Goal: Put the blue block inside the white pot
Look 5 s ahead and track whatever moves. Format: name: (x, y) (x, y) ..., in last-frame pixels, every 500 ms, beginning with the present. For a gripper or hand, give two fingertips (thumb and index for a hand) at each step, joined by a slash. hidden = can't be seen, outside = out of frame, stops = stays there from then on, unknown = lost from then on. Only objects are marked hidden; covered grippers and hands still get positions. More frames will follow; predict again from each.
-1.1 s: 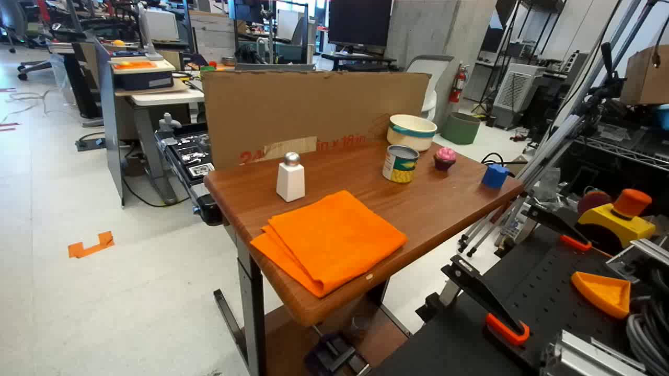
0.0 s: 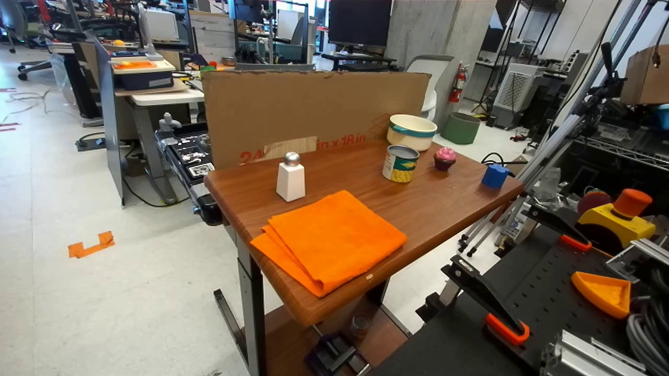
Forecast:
blue block: (494, 176) (494, 176) (494, 176) (494, 176) (494, 177) (490, 172) (471, 141) (436, 80) (411, 68) (406, 95) (408, 117)
human hand: outside outside outside outside outside outside outside outside (655, 115)/(641, 110) (667, 138)/(658, 135) (665, 151)/(651, 150)
gripper: outside (606, 67)/(589, 83) (558, 105)/(543, 121) (521, 141)/(506, 153) (508, 166)/(495, 177) (496, 175)/(490, 181) (475, 141)/(468, 144) (441, 80)/(431, 81) (416, 71)/(405, 70) (411, 98)/(400, 99) (413, 119)/(401, 120)

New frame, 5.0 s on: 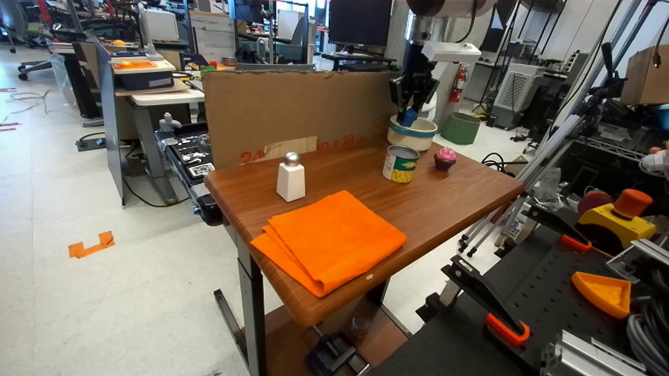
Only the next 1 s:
human hand: (665, 151)/(651, 150) (667, 168)/(657, 166) outside
gripper: (413, 119)/(401, 120) (415, 131)/(404, 133) (419, 135)/(404, 139)

